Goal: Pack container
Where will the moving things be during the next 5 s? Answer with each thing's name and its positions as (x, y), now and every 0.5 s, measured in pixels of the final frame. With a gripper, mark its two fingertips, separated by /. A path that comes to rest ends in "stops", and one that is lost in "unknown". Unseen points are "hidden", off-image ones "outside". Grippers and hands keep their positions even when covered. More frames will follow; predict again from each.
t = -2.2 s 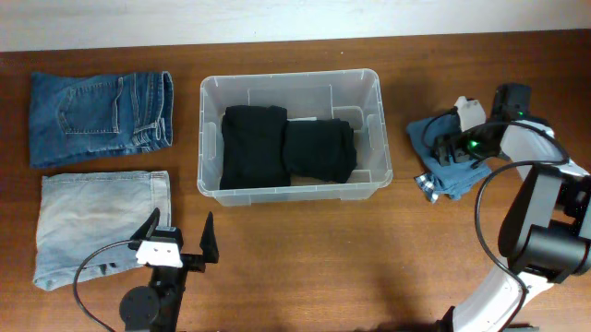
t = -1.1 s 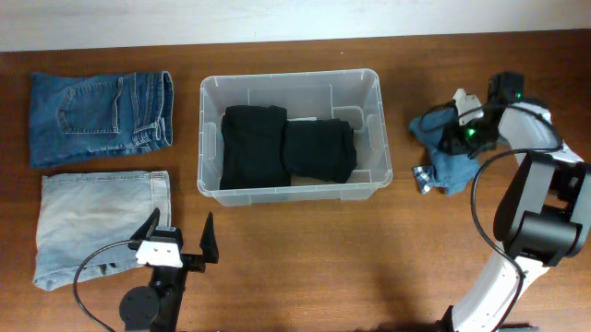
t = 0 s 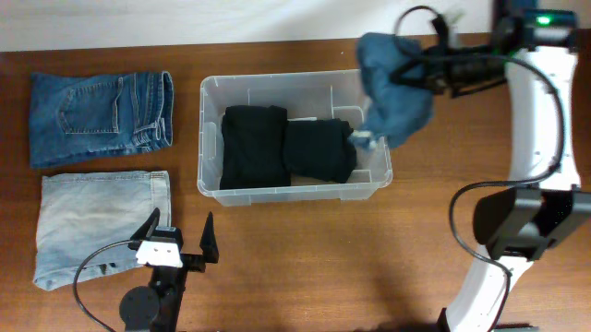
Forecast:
teal blue folded garment: (393, 90) (332, 101) (321, 132) (320, 138) stops
robot's right gripper: (382, 78)/(382, 78) (325, 91)/(325, 91) (321, 117)/(322, 118) (322, 114)/(359, 127) (315, 108)/(338, 110) (328, 133)/(328, 133) (327, 120)/(327, 120) (322, 103)/(322, 103) (323, 116)/(323, 116) (341, 110)/(343, 110) (339, 147)/(340, 147)

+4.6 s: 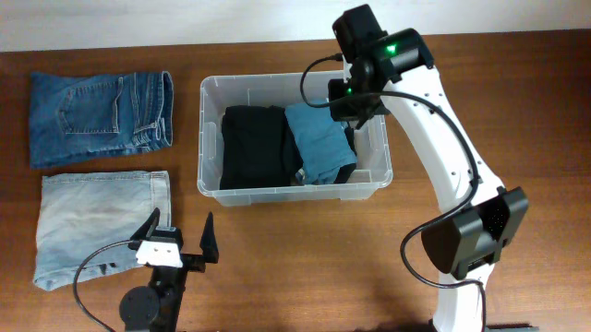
robot's left gripper: (159, 210)/(209, 214) (159, 210)/(209, 214) (159, 210)/(209, 214) (159, 210)/(209, 214) (159, 210)/(209, 214) (159, 210)/(209, 214) (159, 210)/(209, 214) (159, 210)/(209, 214) (159, 210)/(209, 214) (154, 205)/(206, 210) (136, 188)/(197, 196)
robot's right gripper: (344, 113)/(346, 112) (338, 154)/(339, 154) (334, 161)/(334, 161) (318, 119)/(322, 119) (320, 134)/(322, 134) (331, 101)/(367, 101) (463, 105)/(512, 128) (521, 123)/(562, 158) (514, 132)/(553, 164) stops

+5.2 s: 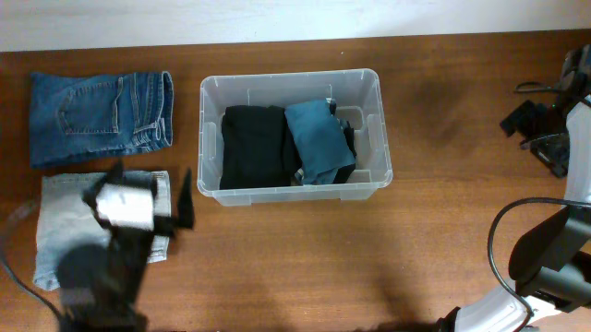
light blue folded jeans: (102, 225) (102, 225) (102, 225) (102, 225) (102, 225) (102, 225) (103, 225) (104, 225) (105, 226) (107, 226) (116, 226)
robot's left gripper: (122, 157)/(185, 167) (45, 76)/(112, 72) (8, 141)/(59, 127) (8, 207)/(46, 185) (24, 228)/(60, 207) (28, 234)/(64, 217) (32, 231)/(66, 216) (48, 227)/(77, 211) (51, 230)/(79, 213) (60, 229)/(76, 218) (71, 226)/(72, 225)

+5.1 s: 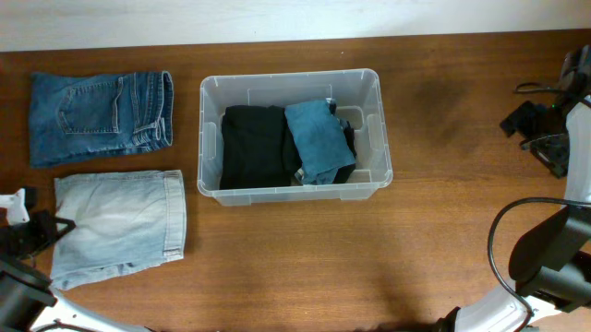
light blue folded jeans: (118, 226) (69, 176) (35, 103) (133, 67) (244, 63) (278, 69) (312, 75) (333, 80) (336, 82) (346, 86) (350, 97)
robot's left gripper: (72, 222)/(73, 222) (19, 166)/(19, 165) outside (135, 21)/(136, 23) (250, 16)/(253, 17) (327, 38)/(330, 38) (338, 53)/(340, 53) (351, 42)/(353, 42) (346, 58)/(348, 57) (367, 65)/(369, 65) (368, 76)/(370, 76)

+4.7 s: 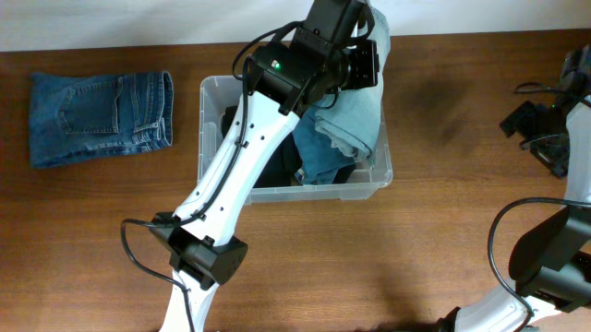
light blue folded jeans: (352, 89) (349, 103) (345, 111) (335, 116) (315, 117) (295, 136) (291, 139) stops
robot's left gripper: (370, 67)/(373, 67) (367, 80)/(369, 79) (355, 78)/(358, 78) (339, 92)/(341, 92) (284, 93)/(286, 92) (240, 109)/(264, 100) (239, 101)/(262, 96) (294, 133)/(299, 133) (299, 134)/(303, 134) (317, 105)/(319, 105) (323, 117)/(325, 117)

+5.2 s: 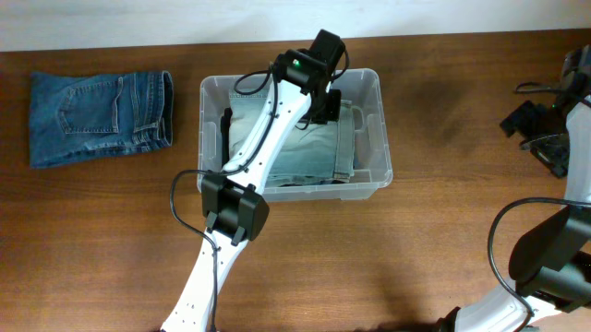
robot's left gripper: (323, 117)/(325, 117) (323, 116)/(325, 117) (322, 150)/(323, 150) (318, 152)/(320, 152) (257, 104)/(259, 104) (258, 115)/(260, 115) (249, 92)/(256, 92) (118, 73)/(167, 59) outside/(20, 76) outside/(40, 99) (11, 137)/(52, 118)

